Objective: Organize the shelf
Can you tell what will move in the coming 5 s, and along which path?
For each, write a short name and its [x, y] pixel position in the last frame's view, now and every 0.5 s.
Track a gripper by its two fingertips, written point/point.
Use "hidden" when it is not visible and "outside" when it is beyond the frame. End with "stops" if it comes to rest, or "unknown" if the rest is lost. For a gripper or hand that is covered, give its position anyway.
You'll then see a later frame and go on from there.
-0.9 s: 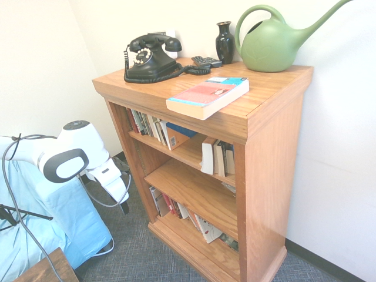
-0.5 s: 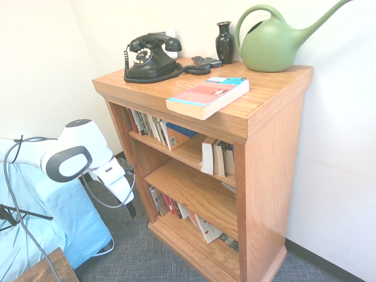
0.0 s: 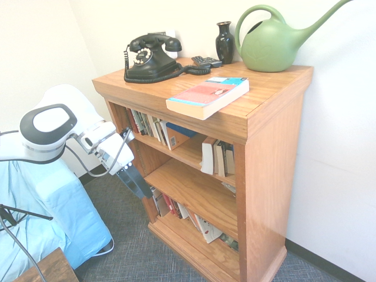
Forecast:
red and blue paperback book: [208, 97] [208, 97] [208, 97] [208, 97] [208, 97] [208, 97] [208, 97] [208, 97] [208, 97] [204, 96] [180, 96]
gripper: [150, 192]/[143, 194] [144, 135]/[149, 158] [153, 104]/[160, 133] [164, 95]/[171, 124] [175, 92]/[182, 120] [182, 91]/[188, 119] [188, 90]/[193, 117] [189, 90]/[193, 117] [191, 99]/[192, 116] [191, 105]/[192, 111] [186, 98]/[186, 102]

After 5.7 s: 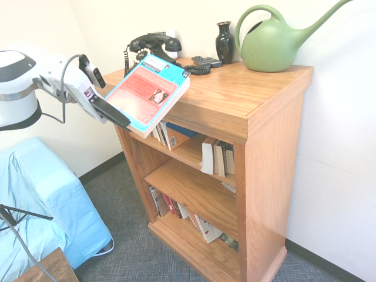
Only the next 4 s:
red and blue paperback book: [146, 96] [121, 123] [122, 139] [135, 145] [148, 150] [158, 150] [166, 146] [169, 142] [172, 137]
gripper: [127, 125]/[129, 127] [107, 155]/[108, 155] [113, 169]/[113, 169] [131, 180]/[130, 179] [142, 180]/[141, 180] [152, 175]/[150, 175] [161, 170]/[159, 169] [165, 163]/[163, 162] [168, 157]/[166, 156]

